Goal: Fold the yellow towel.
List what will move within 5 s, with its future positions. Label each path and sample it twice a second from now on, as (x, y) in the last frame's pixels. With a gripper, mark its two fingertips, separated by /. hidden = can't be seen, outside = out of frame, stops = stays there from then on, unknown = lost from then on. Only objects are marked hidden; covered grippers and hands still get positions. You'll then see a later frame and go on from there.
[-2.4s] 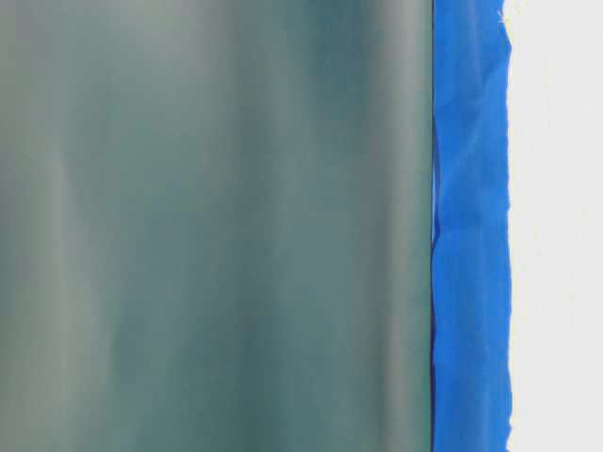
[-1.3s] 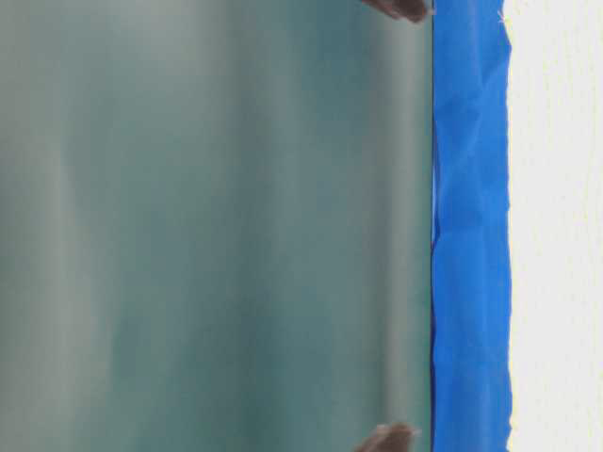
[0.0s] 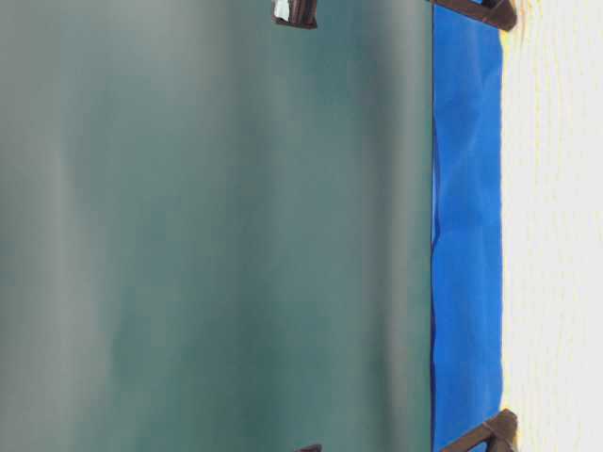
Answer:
yellow striped towel: (552, 226) (545, 226) (538, 224) (551, 215) (579, 227) (589, 224) (592, 217) (594, 212) stops
left gripper: (510, 28)/(514, 23) (478, 32)/(484, 24) (467, 32)/(474, 24) (468, 9)/(476, 3) outside outside outside outside outside outside outside
right gripper: (507, 411)/(516, 416) (476, 410)/(486, 417) (476, 418)/(486, 426) outside outside outside outside outside outside outside outside

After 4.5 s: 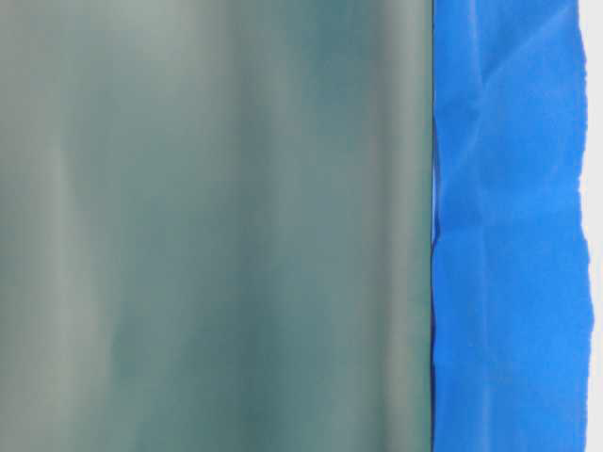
yellow striped towel: (594, 212) (593, 212) (586, 216) (569, 226) (539, 244) (510, 262) (490, 221) (491, 91) (495, 68) (502, 72) (510, 137)
left gripper: outside outside outside outside outside outside (366, 139)/(371, 132) (357, 144)/(362, 137) (360, 142)/(366, 135) (366, 147)/(372, 140) (371, 203)/(376, 196)
right gripper: outside outside outside outside outside outside (422, 272)/(439, 283) (399, 35)/(421, 42) (416, 0)/(440, 0) (449, 0)/(474, 0) (507, 59)/(533, 71)

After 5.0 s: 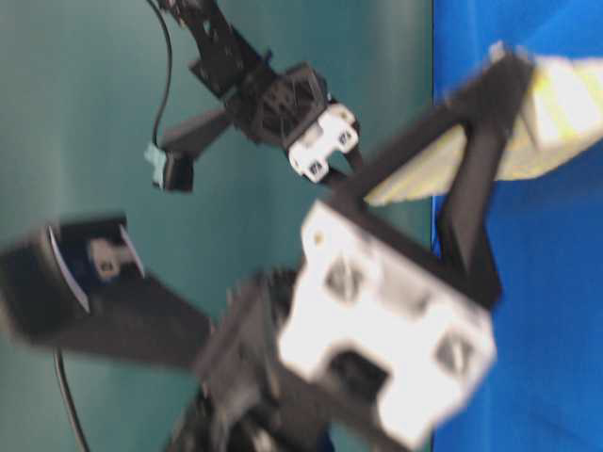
yellow striped towel: (509, 132) (532, 228) (532, 238) (535, 242) (537, 242) (537, 242) (537, 242) (537, 242) (536, 242) (532, 242) (519, 242)
left gripper: (369, 201)/(375, 194) (396, 242)/(402, 236) (413, 265)/(420, 258) (388, 254)/(395, 247) (345, 198)/(354, 191) (361, 175)/(371, 168) (411, 185)/(420, 178) (455, 192)/(462, 185) (470, 187)/(476, 180) (471, 186)/(477, 179) (443, 188)/(450, 180)
right gripper: (504, 51)/(530, 62) (559, 205)/(584, 221) (570, 217)/(597, 233) (475, 263)/(501, 279) (369, 316)/(390, 327) (363, 321)/(378, 328) (397, 301)/(409, 307) (429, 286)/(439, 290) (458, 282)/(467, 287) (466, 281)/(475, 286) (439, 282)/(449, 288)

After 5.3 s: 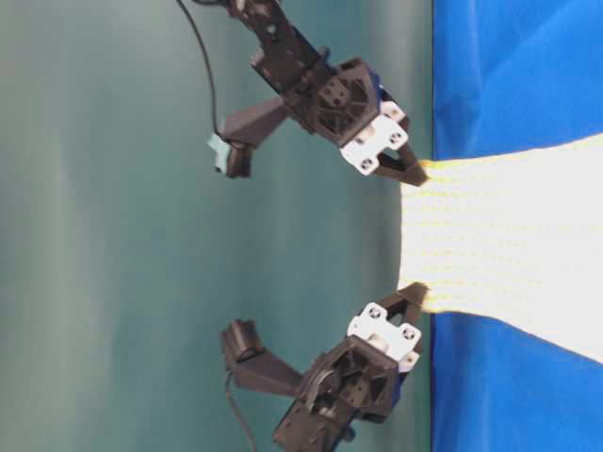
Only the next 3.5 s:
yellow striped towel: (509, 241) (509, 243) (530, 240) (551, 237) (565, 236) (566, 240) stops
left gripper: (420, 186)/(427, 178) (432, 181)/(441, 172) (481, 170)/(492, 160) (530, 160)/(542, 147) (572, 153)/(585, 140) (586, 153)/(601, 137) (510, 116)/(539, 85) (411, 60)/(449, 17)
right gripper: (418, 282)/(428, 288) (421, 303)/(432, 310) (485, 320)/(498, 329) (549, 338)/(564, 347) (583, 356)/(601, 362) (588, 364)/(601, 376) (599, 363)/(601, 386) outside

